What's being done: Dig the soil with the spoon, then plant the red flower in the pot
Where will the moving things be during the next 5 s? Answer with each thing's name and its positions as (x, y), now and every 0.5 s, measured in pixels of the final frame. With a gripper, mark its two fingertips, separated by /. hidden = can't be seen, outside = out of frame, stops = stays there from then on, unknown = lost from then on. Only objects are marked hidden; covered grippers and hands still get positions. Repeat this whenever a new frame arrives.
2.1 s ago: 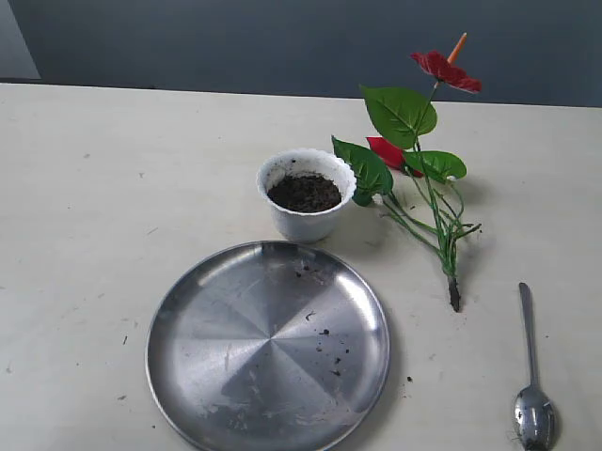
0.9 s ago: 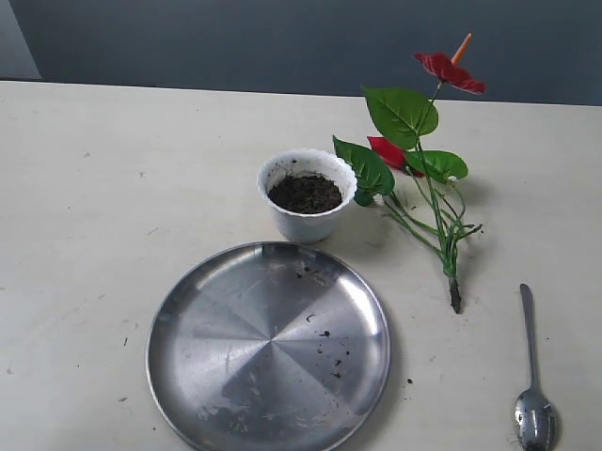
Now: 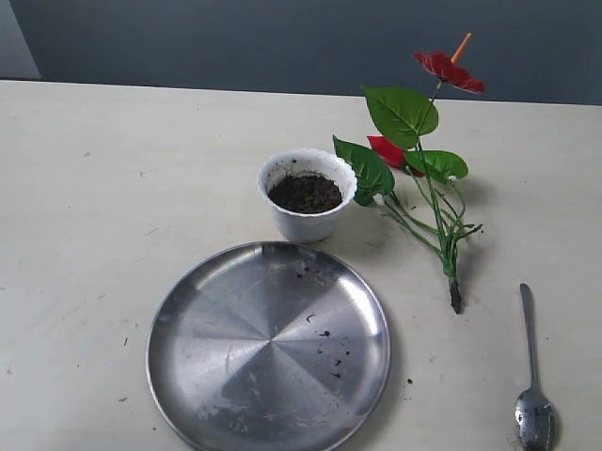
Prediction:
metal spoon: (533, 378) (533, 378) (533, 378) (546, 387) (454, 101) (313, 108) (288, 132) (288, 129) (288, 133) (274, 126) (266, 230)
robot's right gripper: outside (545, 283)/(549, 283) (502, 326)/(539, 328) (525, 339)/(531, 340) (447, 61)/(452, 61) (292, 81)/(296, 79) (280, 112)/(284, 110) (271, 110)/(275, 108) (277, 100)/(281, 98) (250, 82)/(254, 80) (242, 198)/(245, 196)

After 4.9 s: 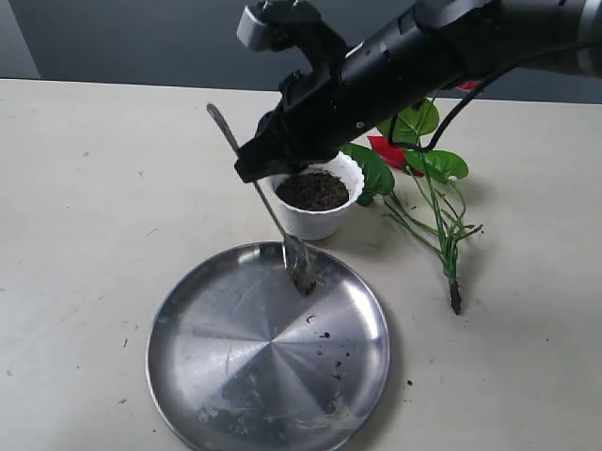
metal spoon: (267, 206) (264, 313) (276, 357) stops
red flower with green leaves: (417, 165) (417, 165) (417, 165) (417, 165) (415, 169) (419, 130) (403, 62) (342, 56) (318, 74) (308, 90) (307, 93)
robot's right gripper: (241, 171)/(245, 169) (226, 278)/(229, 276) (243, 302)/(271, 286) (434, 186)/(468, 173) (411, 200)/(442, 191) (435, 184)/(435, 184) (401, 44)/(401, 44) (318, 54)/(318, 54) (299, 115)/(300, 115) (288, 127)/(288, 127) (287, 140)/(287, 140)

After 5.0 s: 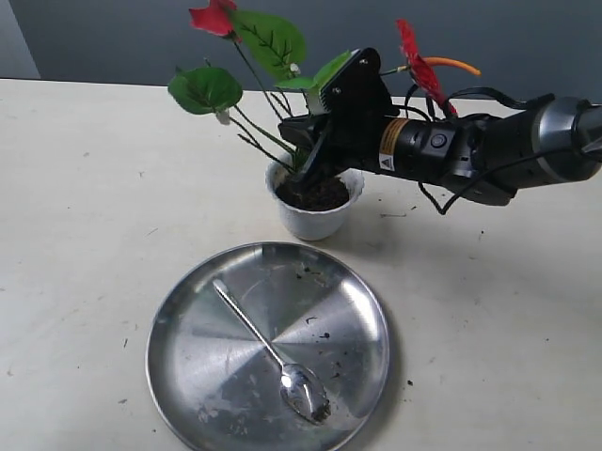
red flower with green leaves: (307, 93) (302, 100) (306, 101) (321, 98) (332, 100) (342, 102) (349, 105) (354, 107) (358, 110) (359, 110) (325, 88)
robot's right gripper: (287, 140)/(287, 140) (285, 148)/(285, 148) (298, 163)/(306, 156) (304, 167)/(320, 154) (307, 181)/(324, 169) (311, 199)/(328, 188) (310, 200)/(327, 190) (308, 201)/(325, 191) (323, 220)/(340, 210) (324, 219)/(341, 209) (314, 185)/(332, 175)

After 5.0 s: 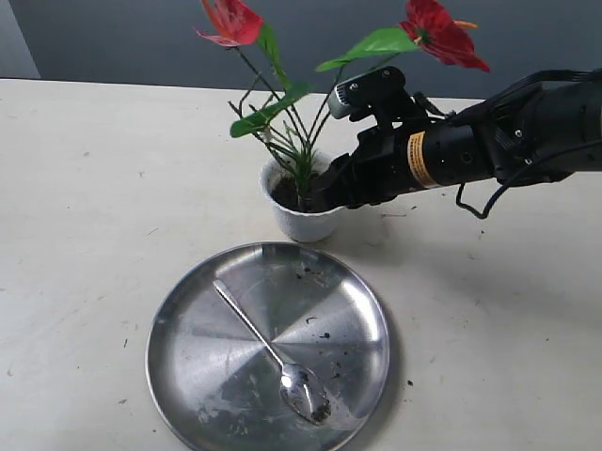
red flower with green leaves: (325, 88) (284, 85) stops
robot's right gripper: (314, 185)/(332, 175) (310, 188)/(327, 178) (377, 205)/(377, 205) (496, 165)/(496, 165) (591, 109)/(591, 109) outside outside outside outside outside outside

